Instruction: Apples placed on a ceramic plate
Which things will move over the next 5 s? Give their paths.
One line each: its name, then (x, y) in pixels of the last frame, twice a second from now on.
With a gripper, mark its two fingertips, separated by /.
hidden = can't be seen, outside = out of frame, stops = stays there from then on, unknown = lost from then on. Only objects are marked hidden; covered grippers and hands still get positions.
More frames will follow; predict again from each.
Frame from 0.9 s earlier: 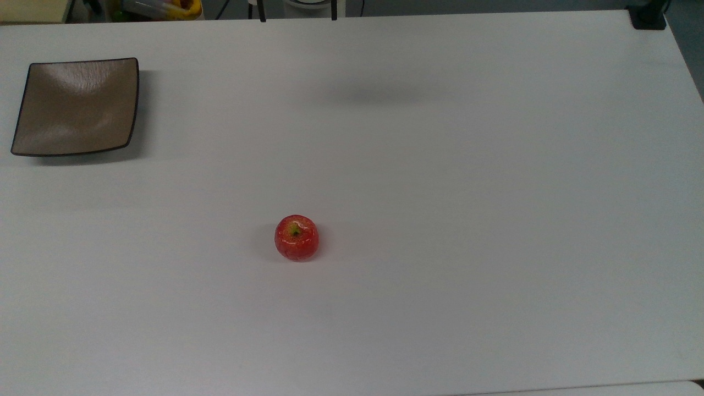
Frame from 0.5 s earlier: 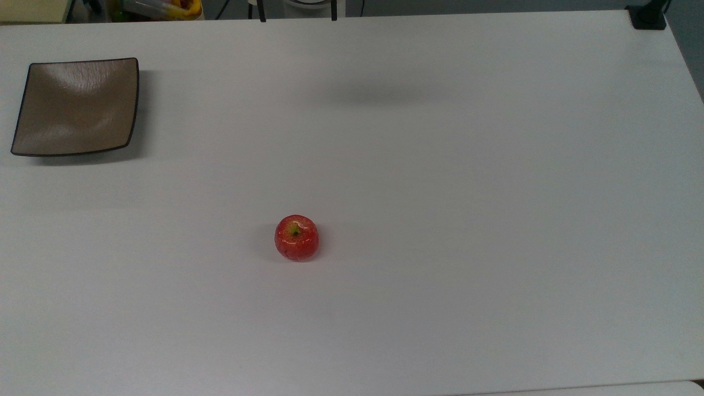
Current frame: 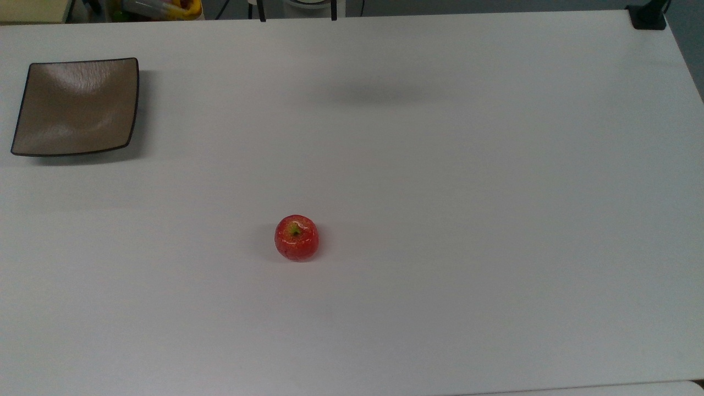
red apple: (297, 238) (297, 238) (297, 238) (297, 238) (297, 238) (297, 238) (297, 238) (296, 239) (295, 241) (289, 218) (274, 113)
black two-finger gripper: (263, 21)/(334, 20) (268, 33)/(339, 32) (278, 83)/(348, 78) (276, 153)/(347, 150) (277, 201)/(341, 199) (270, 220)/(331, 218) (266, 235)/(323, 232) (266, 240)/(321, 237) (271, 245)/(318, 243) (263, 223)/(315, 222) (247, 123)/(303, 116)

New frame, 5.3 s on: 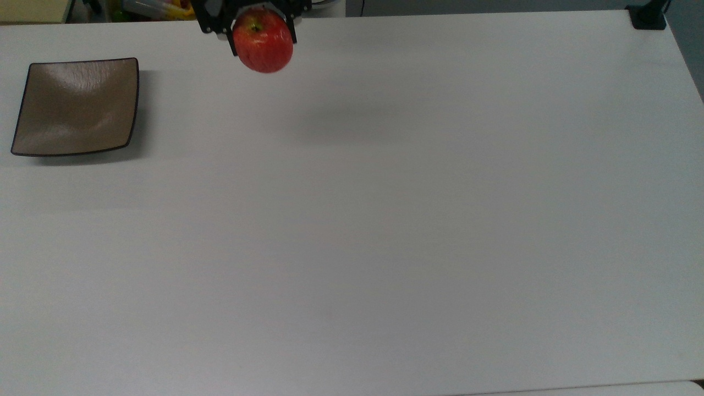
red apple: (263, 42) (188, 24) (116, 14) (76, 58) (79, 84) (82, 106) stops
black two-finger gripper: (235, 55)/(295, 43) (162, 37)/(220, 25) (90, 27)/(148, 15) (52, 70)/(106, 59) (55, 95)/(106, 85) (58, 117)/(106, 107) (54, 117)/(110, 106) (51, 88)/(115, 87) (98, 35)/(166, 32) outside (267, 14)/(338, 13)

